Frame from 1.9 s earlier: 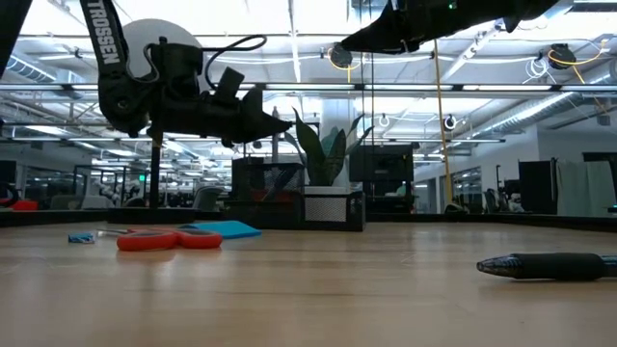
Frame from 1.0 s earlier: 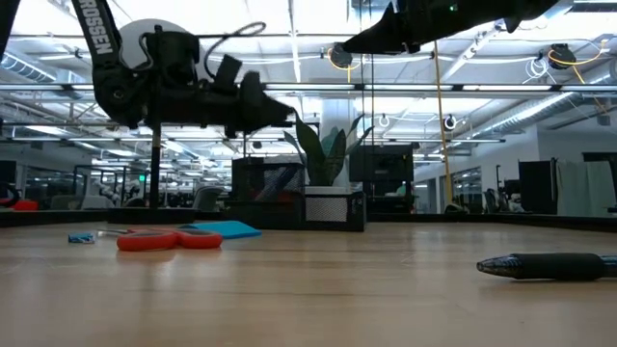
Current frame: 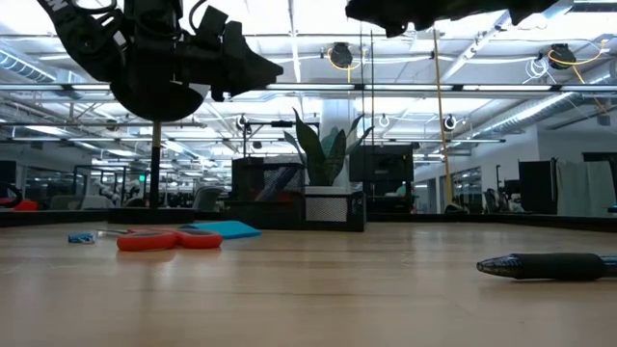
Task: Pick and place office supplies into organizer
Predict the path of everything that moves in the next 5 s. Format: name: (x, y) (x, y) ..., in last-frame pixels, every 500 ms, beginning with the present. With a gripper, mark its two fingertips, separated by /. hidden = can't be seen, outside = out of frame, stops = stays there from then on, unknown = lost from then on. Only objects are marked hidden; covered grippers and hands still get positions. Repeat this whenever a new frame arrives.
robot's left gripper: (276, 79)/(283, 71) (276, 79)/(283, 71) (275, 83)/(282, 75) (275, 86)/(282, 79) (275, 88)/(282, 81) (275, 94)/(282, 87) stops
robot's right gripper: (352, 8)/(349, 12) (384, 55)/(380, 60) (466, 96)/(457, 101) (578, 123)/(559, 130) outside/(604, 192) (589, 193)/(561, 193) (563, 184)/(536, 187) (579, 185)/(549, 188) (606, 209)/(577, 208) outside/(612, 234) (609, 185)/(587, 189)

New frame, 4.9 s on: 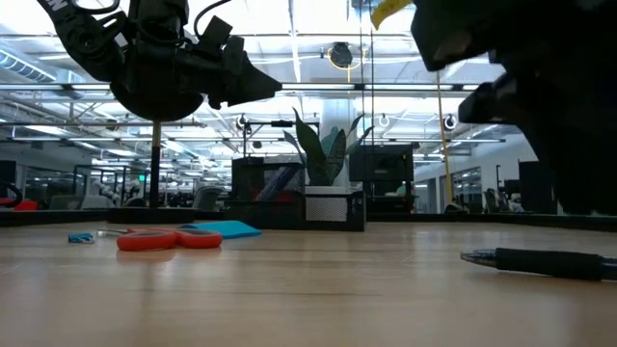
black pen: (553, 264) (553, 264) (555, 265) (560, 267) (553, 241) (490, 112) (386, 74) (332, 32) (325, 21) stops
robot's left gripper: (275, 94)/(282, 87) (275, 94)/(282, 87) (275, 94)/(282, 87) (275, 94)/(282, 87) (275, 94)/(282, 87) (275, 95)/(282, 88) (278, 92)/(284, 83) (287, 58)/(284, 47) (286, 12)/outside outside outside
robot's right gripper: (614, 196)/(589, 198) outside outside outside outside (490, 107)/(489, 108) (395, 76)/(394, 77) (330, 23)/(330, 24) (321, 7)/(321, 7) stops

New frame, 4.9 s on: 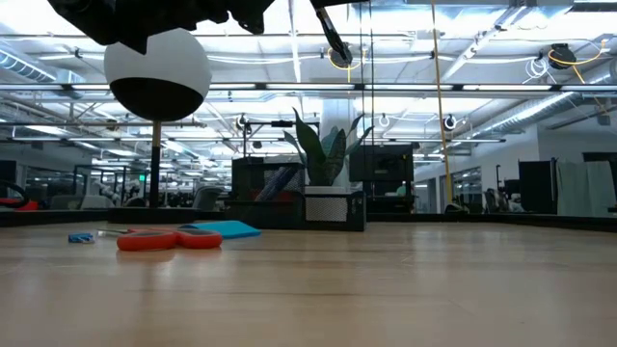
black pen: (325, 18) (322, 20) (316, 17) (321, 6) hidden hidden hidden hidden hidden hidden hidden
robot's right gripper: (320, 4)/(320, 4) (319, 8)/(319, 8) outside outside outside outside outside (282, 2)/outside outside outside outside

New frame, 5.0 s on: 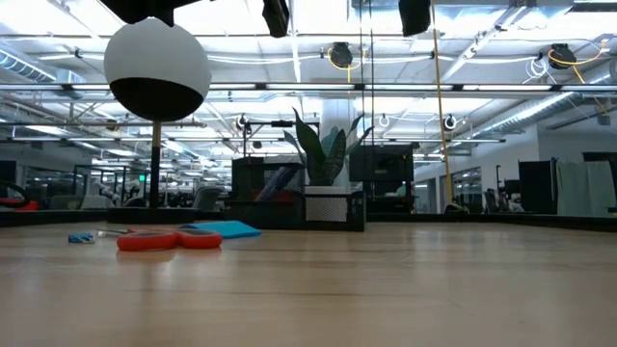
black pen: hidden hidden hidden hidden hidden hidden hidden hidden hidden (352, 26) (341, 50)
robot's left gripper: outside outside outside outside outside outside outside outside outside outside (288, 12)/outside
robot's right gripper: outside outside outside outside outside outside outside outside outside (349, 17)/(349, 16) (334, 67)/(335, 68)

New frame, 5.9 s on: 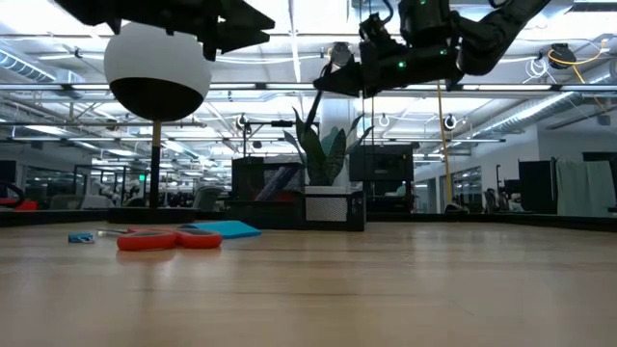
black pen: (319, 93) (304, 123) (296, 148) (288, 175) (286, 181) stops
robot's left gripper: (270, 37)/(275, 25) (246, 32)/(247, 18) (245, 32)/(247, 16) (246, 32)/(247, 17) (244, 46)/(246, 31) (241, 35)/(234, 19) (229, 54)/(210, 41) (179, 120)/(137, 108) (153, 204)/(107, 203) (154, 247)/(115, 253) (140, 251)/(137, 252)
robot's right gripper: (319, 82)/(319, 83) (304, 107)/(304, 108) (295, 134)/(296, 135) (295, 127)/(299, 128) (316, 89)/(318, 92) (318, 74)/(319, 77) stops

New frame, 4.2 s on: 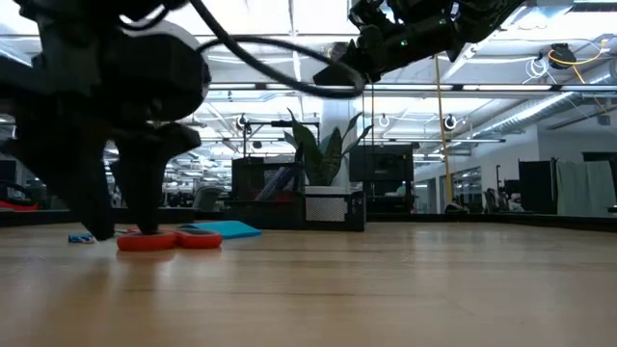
red-handled scissors: (162, 238) (164, 238) (148, 232) (188, 227) (215, 248) (214, 249) (214, 249) (214, 249) (211, 249) (201, 246) (189, 240)
robot's left gripper: (151, 223)/(109, 225) (151, 249)/(121, 253) (138, 250)/(134, 251) (153, 167)/(152, 167) (166, 90)/(165, 90) (161, 137)/(140, 131) (192, 166)/(158, 163) (189, 224)/(155, 229) (191, 218)/(154, 223) (184, 257)/(146, 265) (168, 264)/(156, 266)
robot's right gripper: (319, 77)/(320, 80) (319, 77)/(320, 80) (319, 77)/(320, 80) (319, 59)/(320, 63) (335, 9)/(331, 16) (336, 14)/(333, 20) stops

